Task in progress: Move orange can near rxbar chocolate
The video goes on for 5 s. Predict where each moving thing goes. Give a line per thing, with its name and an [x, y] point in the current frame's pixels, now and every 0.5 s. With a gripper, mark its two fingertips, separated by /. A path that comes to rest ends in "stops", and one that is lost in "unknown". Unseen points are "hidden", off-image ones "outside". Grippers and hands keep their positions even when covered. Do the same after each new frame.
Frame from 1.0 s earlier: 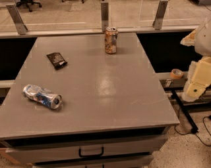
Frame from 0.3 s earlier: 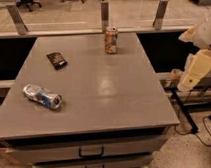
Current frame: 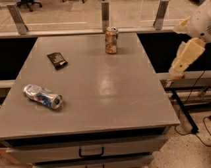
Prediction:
orange can: [111, 40] [111, 40] [111, 40] [111, 40] [111, 40] [111, 40] [111, 40] [110, 40] [101, 34] [97, 28] [92, 22]
robot gripper: [173, 73]/[173, 30] [156, 67]/[162, 31] [141, 62]/[153, 31] [131, 59]/[148, 30] [129, 57]/[149, 30] [116, 53]/[137, 30] [105, 51]/[124, 31] [102, 47]/[111, 35] [93, 41]/[97, 33] [89, 35]/[93, 27] [85, 30]/[89, 21]

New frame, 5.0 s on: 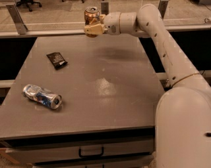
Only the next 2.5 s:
orange can: [92, 22] [84, 27] [75, 35] [70, 44] [67, 48] [67, 48]
robot gripper: [85, 30]/[89, 21] [75, 34]/[80, 26] [66, 42]/[71, 33] [62, 51]/[66, 42] [59, 55]/[64, 46] [59, 61]/[71, 43]

